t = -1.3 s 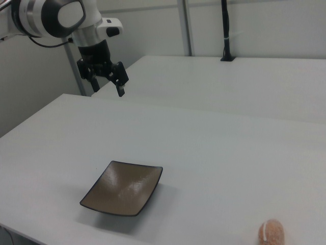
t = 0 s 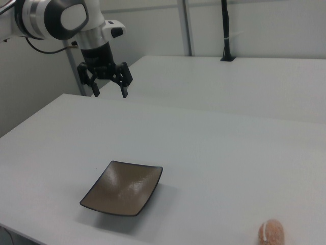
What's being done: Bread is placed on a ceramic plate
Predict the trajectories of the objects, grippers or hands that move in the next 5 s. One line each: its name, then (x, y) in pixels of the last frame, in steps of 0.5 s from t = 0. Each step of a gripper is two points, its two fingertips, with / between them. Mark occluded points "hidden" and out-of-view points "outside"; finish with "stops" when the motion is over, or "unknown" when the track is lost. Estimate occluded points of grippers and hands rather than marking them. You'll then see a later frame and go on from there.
oval bread roll: (271, 237) (271, 237) (271, 237) (271, 237) (271, 237) (271, 237) (269, 238) (267, 238) (257, 227) (232, 194) (189, 166)
gripper: (125, 97)/(99, 96) (131, 102)/(104, 101) (166, 108)/(137, 107) (227, 141)/(196, 138) (260, 182)/(227, 176) (273, 209)/(240, 204) (285, 232)/(251, 226) (283, 241)/(251, 235) (278, 241)/(259, 238) (246, 199)/(228, 197) (194, 152)/(176, 151)

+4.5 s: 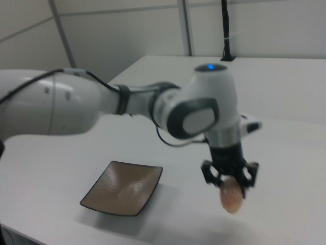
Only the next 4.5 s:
oval bread roll: (231, 193) (188, 165) (145, 137) (123, 140) (115, 162) (114, 177) (118, 186) (119, 189) stops
gripper: (245, 197)/(227, 196) (192, 151)/(175, 150) (151, 131)/(135, 131) (128, 141)/(112, 140) (121, 166)/(105, 164) (125, 184)/(110, 182) (131, 187)/(108, 183) (127, 151)/(103, 147) (122, 111)/(98, 108) (126, 96)/(106, 89)

